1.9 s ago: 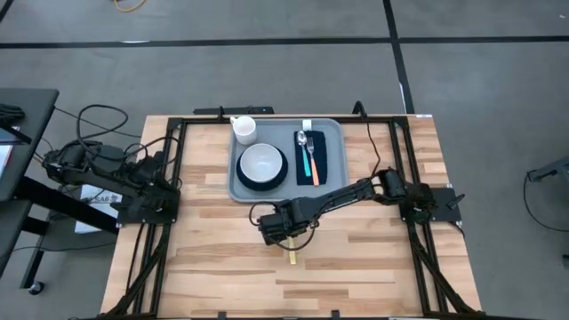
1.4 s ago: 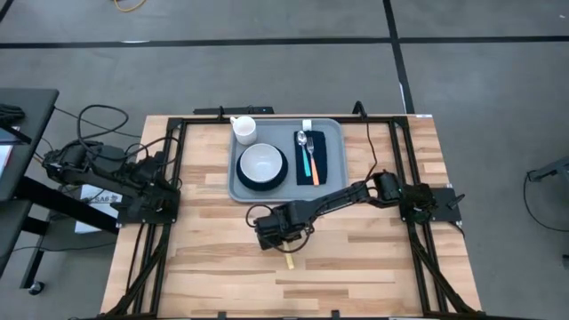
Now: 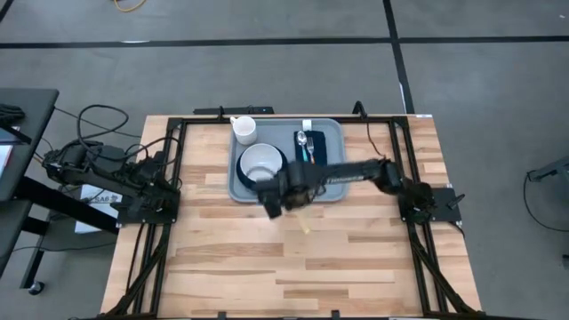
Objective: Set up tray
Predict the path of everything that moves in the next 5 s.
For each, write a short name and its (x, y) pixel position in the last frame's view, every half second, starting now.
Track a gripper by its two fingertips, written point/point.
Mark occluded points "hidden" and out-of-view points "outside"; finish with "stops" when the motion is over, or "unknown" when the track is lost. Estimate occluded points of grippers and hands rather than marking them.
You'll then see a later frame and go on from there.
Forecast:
yellow-handled knife: (295, 206) (304, 178) (313, 149) (318, 154) stops
robot's left gripper: (181, 195)/(180, 197) (180, 196)/(180, 198) (181, 192)/(180, 194) (181, 192)/(180, 194) (181, 192)/(180, 194) (181, 192)/(180, 194) (181, 193)/(180, 194) (181, 193)/(180, 194) (179, 180)/(179, 181) (185, 189)/(185, 190) (198, 209)/(197, 210)
robot's right gripper: (294, 205)/(295, 204) (303, 153)/(304, 153) (312, 151)/(313, 151) (316, 152)/(317, 152) (319, 158)/(321, 158) (319, 158)/(321, 158) (317, 158)/(318, 158) (315, 159)/(319, 159) (309, 144)/(314, 144) (300, 164)/(305, 162) (300, 184)/(302, 179)

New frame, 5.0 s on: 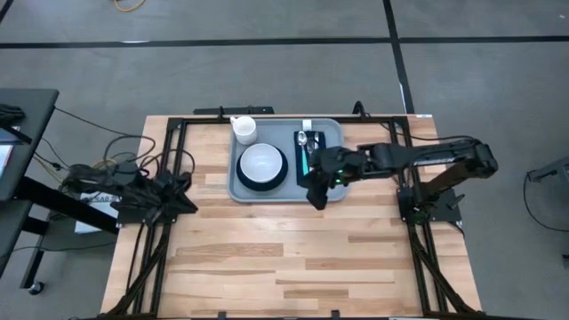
robot's left gripper: (198, 209)/(197, 210) (212, 210)/(211, 212) (213, 208)/(212, 209) (219, 209)/(219, 211) (221, 211)/(220, 212) (221, 211)/(220, 212) (219, 209)/(218, 211) (221, 201)/(221, 202) stops
robot's right gripper: (300, 184)/(302, 179) (328, 165)/(330, 160) (351, 201)/(348, 195) (355, 215)/(351, 209) (356, 222)/(353, 216) stops

